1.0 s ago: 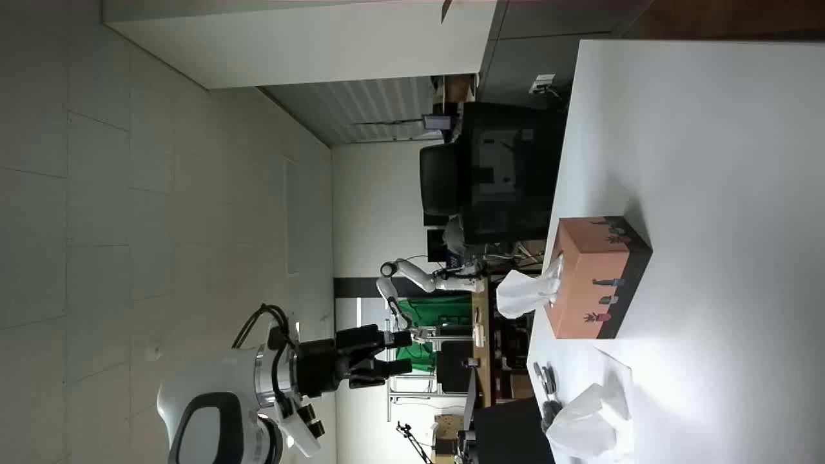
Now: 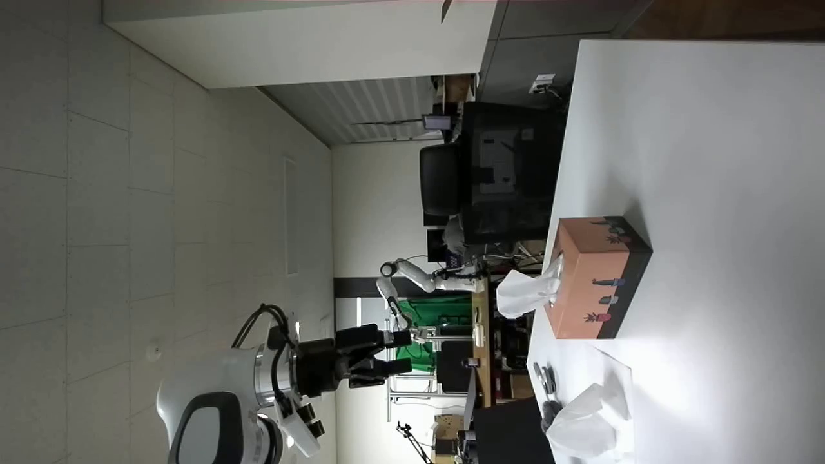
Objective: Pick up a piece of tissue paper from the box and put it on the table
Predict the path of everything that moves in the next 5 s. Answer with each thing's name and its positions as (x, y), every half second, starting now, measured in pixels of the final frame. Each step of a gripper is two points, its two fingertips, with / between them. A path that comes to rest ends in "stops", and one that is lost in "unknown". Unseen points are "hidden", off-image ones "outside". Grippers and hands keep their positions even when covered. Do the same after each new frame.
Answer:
black robot gripper: (411, 339)/(411, 366) (436, 315)/(438, 349) (461, 292)/(464, 333) (485, 268)/(489, 315) (491, 250)/(495, 286) (490, 247)/(496, 284) (491, 252)/(496, 289) (495, 270)/(495, 308) (510, 273)/(510, 307) (524, 272)/(527, 304) (527, 280)/(529, 298)

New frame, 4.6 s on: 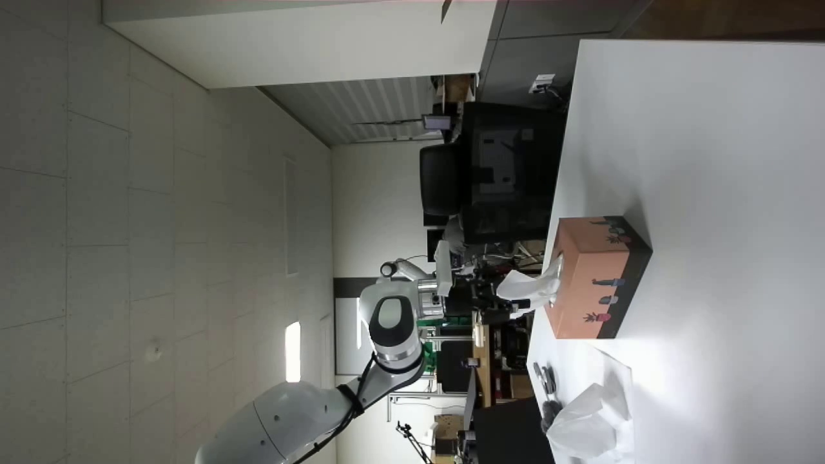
white tissue: (527, 291) (529, 291) (526, 290) (515, 289) (505, 304) (521, 336) (547, 374) (572, 411) (600, 418) (615, 416) (624, 415)
black robot gripper: (527, 272)/(530, 303) (526, 282)/(528, 297) (520, 287)/(521, 293) (504, 292)/(505, 297) (484, 319)/(485, 323) (499, 354)/(500, 358) (527, 391)/(528, 396) (555, 428)/(556, 434) (588, 433)/(591, 439) (612, 433)/(615, 438) (627, 434)/(629, 442)

